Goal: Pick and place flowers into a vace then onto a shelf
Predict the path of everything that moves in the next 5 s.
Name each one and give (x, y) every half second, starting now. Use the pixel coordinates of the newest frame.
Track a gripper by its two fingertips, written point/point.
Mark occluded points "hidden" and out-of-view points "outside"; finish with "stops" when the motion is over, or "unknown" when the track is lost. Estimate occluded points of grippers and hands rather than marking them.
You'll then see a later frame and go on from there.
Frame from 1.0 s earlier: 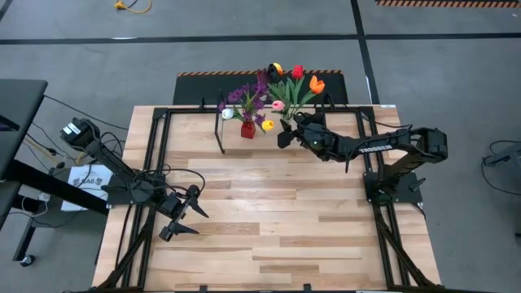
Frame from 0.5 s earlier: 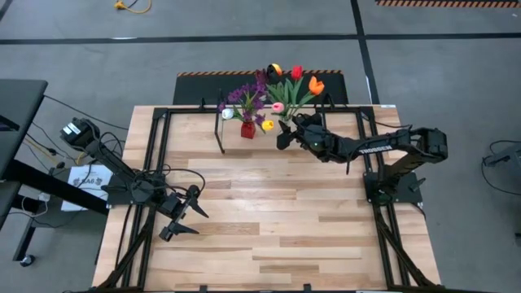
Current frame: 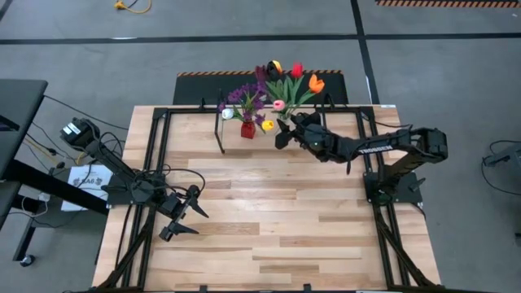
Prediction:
glass vase with tulips: (288, 98) (283, 101) (278, 103) stops
robot's left gripper: (208, 218)/(199, 233) (208, 218)/(199, 233) (208, 219)/(200, 233) (208, 219)/(200, 233) (208, 219)/(200, 233) (208, 219)/(200, 233) (208, 218)/(200, 233) (209, 214)/(202, 229) (206, 204)/(197, 219) (182, 169)/(178, 185) (189, 180)/(184, 196)
robot's right gripper: (278, 120)/(287, 115) (278, 119)/(287, 114) (268, 122)/(276, 118) (271, 122)/(279, 117) (270, 124)/(280, 118) (269, 128)/(280, 121) (270, 134)/(281, 126) (274, 140)/(285, 131) (281, 176)/(288, 161) (323, 194)/(322, 176) (351, 191)/(344, 176)

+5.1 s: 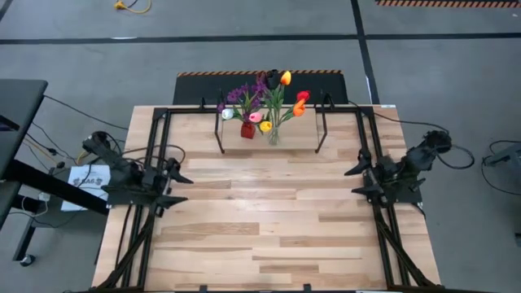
robot's right gripper: (352, 190)/(345, 174) (342, 192)/(338, 177) (333, 191)/(331, 177) (331, 183)/(332, 170) stops

